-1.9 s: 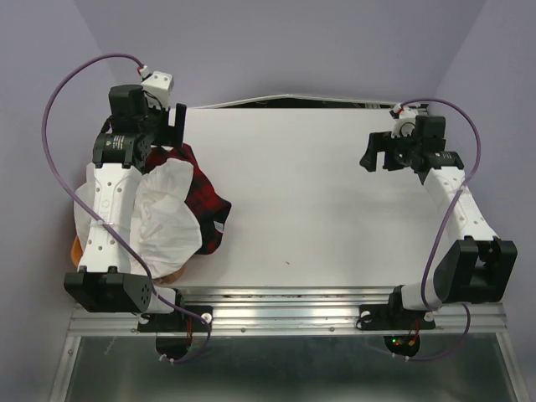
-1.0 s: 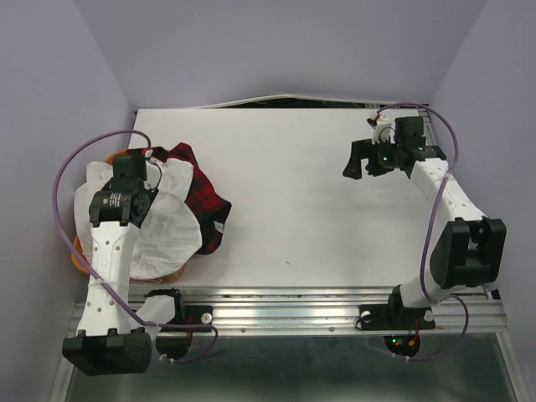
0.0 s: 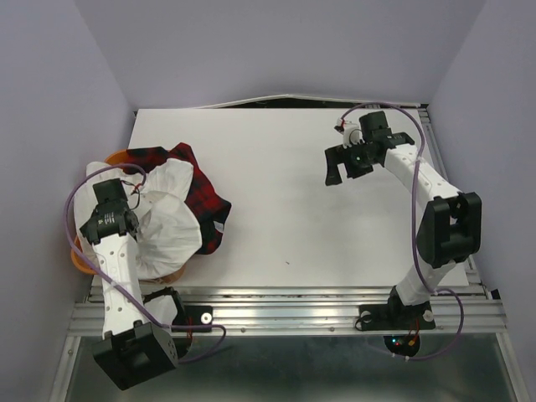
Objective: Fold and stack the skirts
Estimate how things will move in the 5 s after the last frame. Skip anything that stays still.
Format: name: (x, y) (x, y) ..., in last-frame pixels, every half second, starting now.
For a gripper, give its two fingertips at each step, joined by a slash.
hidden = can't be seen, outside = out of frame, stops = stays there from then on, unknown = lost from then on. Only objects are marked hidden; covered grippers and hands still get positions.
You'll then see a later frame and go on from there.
white skirt: (141, 218) (139, 218) (138, 218) (128, 196) (131, 149) (260, 90) (321, 183) (321, 185) (311, 177) (288, 170) (286, 167)
robot's left gripper: (86, 235)/(99, 245) (93, 243)/(104, 251) (101, 246)/(101, 246) (44, 151)/(44, 151) (117, 48)/(117, 48) outside (309, 103)/(309, 103) (335, 140)/(335, 140) (295, 105)/(295, 105) (255, 136)/(255, 136) (238, 138)/(238, 138)
robot's right gripper: (326, 183)/(347, 176) (327, 185)/(348, 177) (326, 185)/(347, 177) (324, 178)/(345, 170) (321, 174)/(341, 166) (368, 146)/(390, 145) (387, 150)/(415, 140) (369, 174)/(389, 162) (364, 172)/(384, 170) (302, 185)/(319, 181) (266, 194)/(281, 185)

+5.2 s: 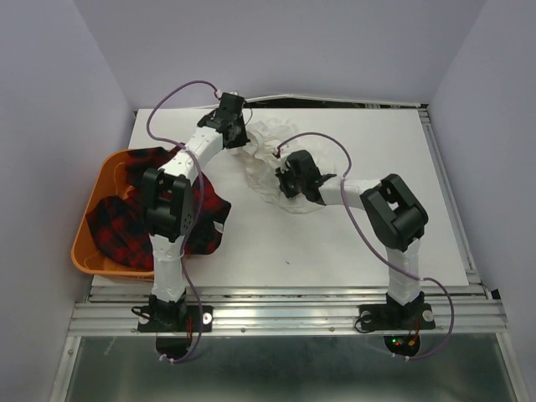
white skirt: (285, 166) (303, 161) (308, 162) (310, 162) (310, 162) (310, 162) (310, 161) (308, 158) (303, 141) (299, 137) (301, 121)
robot's left gripper: (241, 144)/(241, 144) (248, 173)/(248, 173) (259, 175)/(259, 175) (259, 178)/(259, 178) (259, 179)/(259, 179) (259, 178)/(259, 178) (254, 174)/(254, 174) (250, 163)/(250, 163) (252, 96)/(252, 96) (248, 99)/(248, 99) (263, 82)/(263, 82)
robot's right gripper: (282, 186)/(283, 185) (340, 168)/(350, 166) (311, 181)/(328, 175) (315, 191)/(327, 187) (310, 180)/(321, 177) (321, 184)/(333, 181) (330, 192)/(337, 190) (338, 170)/(338, 170) (360, 104)/(360, 104) (366, 99)/(366, 99) (359, 85)/(359, 85)

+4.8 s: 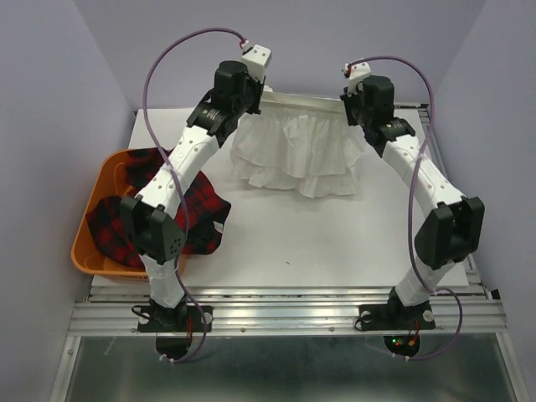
white skirt: (298, 147) (306, 84) (296, 130) (300, 125) (300, 115) (300, 105) (294, 122) (298, 145) (305, 166) (301, 180) (304, 186)
robot's left gripper: (255, 93)/(255, 93) (259, 60)/(259, 60) (258, 142)/(258, 142) (256, 125)/(256, 125) (258, 89)/(258, 89) (253, 72)/(253, 72) (245, 135)/(245, 135) (253, 159)/(253, 159) (261, 195)/(262, 197) (256, 202)/(262, 216) (264, 176)/(271, 183)
robot's right gripper: (356, 104)/(356, 104) (361, 58)/(361, 58) (341, 151)/(341, 151) (341, 136)/(341, 136) (345, 96)/(345, 96) (347, 82)/(347, 82) (336, 138)/(336, 138) (339, 162)/(339, 162) (345, 198)/(346, 197) (334, 230)/(341, 210) (331, 174)/(339, 169)

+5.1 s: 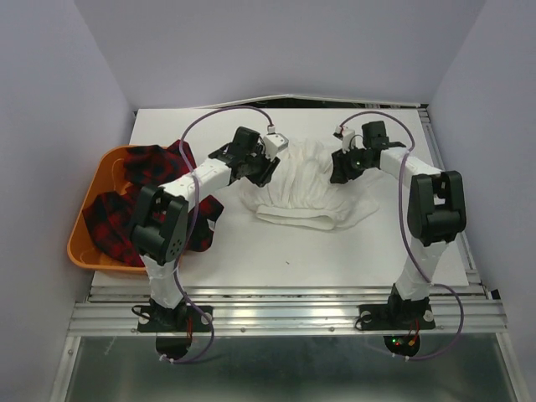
white skirt: (307, 188) (297, 202) (283, 229) (284, 229) (291, 229) (312, 225) (306, 225) (303, 225) (303, 225) (304, 218) (306, 195)
robot's left gripper: (264, 174)/(271, 181) (261, 177)/(269, 182) (260, 165)/(268, 170) (249, 176)/(257, 181) (255, 195)/(261, 200) (286, 191)/(292, 197) (288, 167)/(294, 181) (265, 148)/(274, 159) (266, 169)/(274, 175) (271, 170)/(271, 170) (272, 142)/(272, 142)
robot's right gripper: (331, 180)/(339, 176) (324, 212)/(329, 206) (313, 197)/(319, 191) (308, 208)/(315, 202) (315, 198)/(321, 193) (336, 206)/(344, 200) (337, 172)/(352, 158) (329, 169)/(342, 156) (328, 173)/(335, 162) (328, 166)/(328, 166) (338, 136)/(338, 136)

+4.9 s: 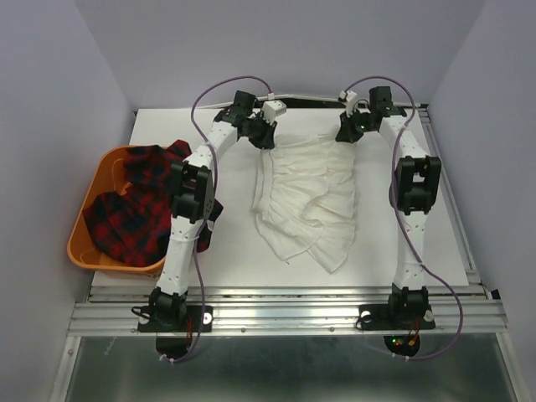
white skirt: (307, 198) (303, 187) (302, 209) (302, 222) (305, 205) (301, 209) (300, 215) (302, 213) (307, 206) (309, 204) (312, 204)
robot's left gripper: (272, 146)/(273, 146) (268, 136)/(268, 136) (261, 187)/(261, 188) (262, 211)/(262, 212) (265, 199)/(265, 200) (266, 197)/(266, 198) (268, 198)/(268, 198) (256, 198)/(260, 207) (265, 174)/(269, 179) (275, 186)/(277, 188) (272, 192)/(273, 193)
robot's right gripper: (336, 139)/(336, 139) (342, 140)/(342, 140) (336, 194)/(336, 194) (330, 231)/(330, 231) (329, 195)/(329, 195) (333, 212)/(333, 212) (326, 233)/(326, 233) (332, 227)/(332, 227) (338, 217)/(345, 208) (327, 190)/(334, 181) (320, 192)/(326, 186)

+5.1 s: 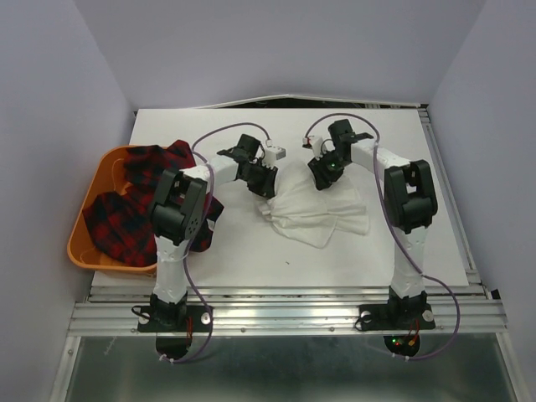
white skirt: (313, 204) (323, 193) (322, 191) (322, 191) (322, 191) (317, 195) (315, 200) (320, 207) (325, 215) (313, 221) (311, 224)
robot's left gripper: (273, 199)/(275, 199) (294, 216)/(299, 224) (257, 199)/(259, 226) (267, 198)/(265, 222) (280, 207)/(275, 229) (290, 211)/(287, 224) (296, 219)/(296, 219) (293, 237)/(293, 237) (303, 240)/(303, 240) (301, 208)/(301, 208) (303, 204)/(303, 204)
robot's right gripper: (320, 188)/(325, 182) (310, 174)/(318, 166) (307, 165)/(316, 157) (305, 183)/(313, 177) (305, 185)/(312, 179) (302, 187)/(308, 181) (295, 200)/(301, 194) (299, 166)/(309, 158) (302, 185)/(306, 181) (300, 200)/(302, 198) (299, 205)/(301, 203)

